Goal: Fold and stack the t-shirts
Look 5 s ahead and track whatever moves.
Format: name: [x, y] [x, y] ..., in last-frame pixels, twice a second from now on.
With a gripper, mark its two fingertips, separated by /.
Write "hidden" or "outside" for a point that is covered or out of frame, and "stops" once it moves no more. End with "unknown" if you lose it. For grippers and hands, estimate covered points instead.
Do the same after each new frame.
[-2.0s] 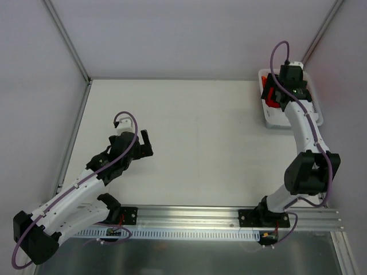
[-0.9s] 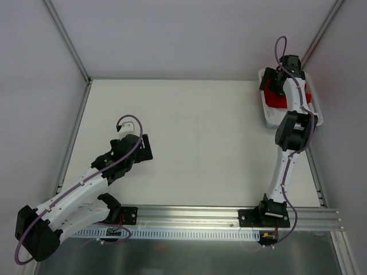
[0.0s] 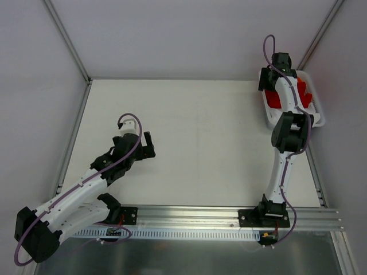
red t-shirt: [287, 96] [286, 95] [286, 95] [286, 95] [281, 93] [231, 67] [217, 103] [200, 137] [207, 158] [218, 168] [218, 169]
robot's left gripper: [132, 148]/[153, 146] [135, 148]/[155, 146] [136, 149]/[156, 146] [137, 149]/[157, 147] [145, 149]/[150, 148] [143, 152]/[163, 149] [145, 150]/[164, 148] [144, 152]/[163, 150] [145, 153]/[165, 151] [169, 155]/[187, 157] [192, 149]/[210, 155]
robot's right gripper: [264, 90]/[279, 92] [270, 89]/[286, 91] [268, 89]/[284, 91] [267, 93]/[282, 95] [273, 94]/[273, 94] [242, 60]/[243, 60] [219, 96]/[221, 96] [194, 113]/[195, 113] [239, 129]/[240, 128] [245, 159]/[269, 158] [234, 152]/[253, 151]

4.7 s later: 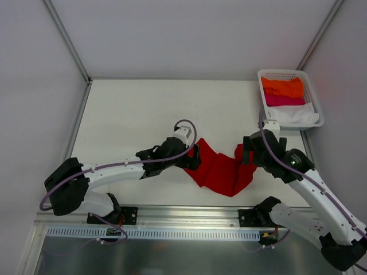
robot's left gripper: [182, 155]/[200, 160] [191, 153]/[208, 158] [195, 154]/[196, 154] [180, 152]/[180, 151] [161, 155]/[162, 155] [157, 157]/[158, 157] [155, 157]/[156, 157] [156, 157]/[156, 157] [155, 155]/[155, 155] [152, 157]/[155, 156] [151, 156]/[157, 155]
robot's right gripper: [247, 156]/[270, 157] [228, 154]/[244, 153] [232, 151]/[233, 151] [231, 152]/[232, 152] [224, 155]/[225, 155] [227, 151]/[228, 151] [248, 162]/[249, 162] [242, 161]/[244, 161] [229, 157]/[234, 156] [228, 156]/[231, 156] [234, 151]/[234, 151]

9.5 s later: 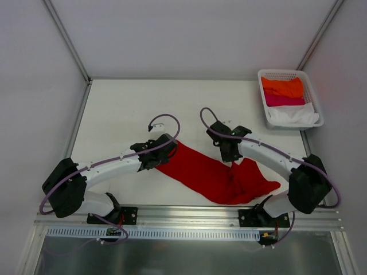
red t-shirt: [218, 175] [221, 173] [224, 171] [227, 169] [230, 166] [229, 165] [227, 165] [226, 165] [224, 164] [222, 164] [220, 163]
robot's left gripper: [160, 156]/[164, 156] [161, 154]/[165, 154] [165, 148]/[169, 148] [177, 146]/[180, 146] [200, 152]/[202, 152] [192, 149]/[201, 150] [191, 154]/[198, 156] [193, 154]/[195, 154] [179, 134]/[182, 134] [158, 126]/[167, 126] [163, 135]/[175, 136]
robot's right gripper: [232, 159]/[232, 159] [233, 115]/[233, 115] [273, 112]/[273, 112] [268, 118]/[268, 118] [257, 122]/[257, 122] [259, 125]/[260, 125] [260, 126]/[260, 126] [256, 126]/[256, 126] [254, 123]/[254, 123] [251, 118]/[251, 118] [250, 124]/[250, 124]

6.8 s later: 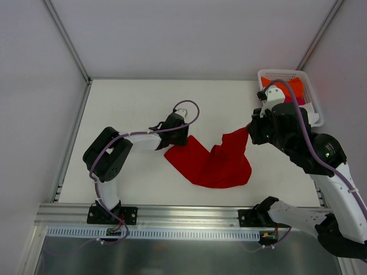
red t-shirt: [213, 162] [207, 158] [201, 153] [194, 143] [199, 134] [208, 137] [212, 149] [218, 156] [224, 160] stops
robot's left gripper: [180, 139]/[187, 140] [181, 139]/[182, 139] [165, 123]/[166, 124] [135, 117]/[137, 116] [109, 100]/[110, 100] [94, 93]/[95, 94] [88, 99]/[89, 99] [89, 97]/[91, 97] [118, 85]/[120, 84] [149, 95]/[149, 94] [170, 114]/[183, 111]
robot's right gripper: [248, 127]/[248, 127] [247, 127]/[247, 127] [245, 125]/[245, 125] [259, 112]/[259, 112] [295, 91]/[295, 91] [343, 92]/[343, 92] [362, 86]/[362, 86] [321, 77]/[321, 77] [247, 60]/[247, 60] [227, 67]/[227, 67] [232, 72]/[232, 72]

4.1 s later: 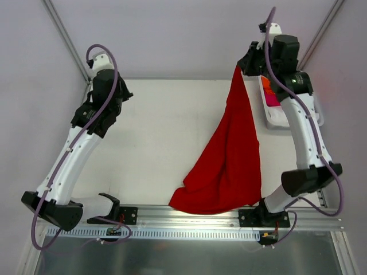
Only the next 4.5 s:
red t-shirt: [226, 161] [224, 160] [223, 158] [222, 157] [220, 156] [219, 156] [217, 155] [201, 146] [186, 134] [178, 130]
robot's left gripper: [123, 86]/[124, 85] [154, 97]/[155, 97] [174, 120]/[187, 118] [182, 145]/[192, 143] [186, 152]/[193, 151] [190, 152]/[193, 152] [183, 143]/[184, 143] [166, 119]/[167, 119] [151, 106]/[152, 106] [132, 112]/[150, 105]
robot's right gripper: [239, 62]/[239, 62] [228, 68]/[228, 68] [229, 71]/[235, 71] [225, 97]/[242, 97] [226, 112]/[245, 111] [230, 119]/[249, 117] [233, 124]/[252, 122] [229, 135]/[247, 134] [227, 134]/[244, 134] [226, 138]/[241, 138]

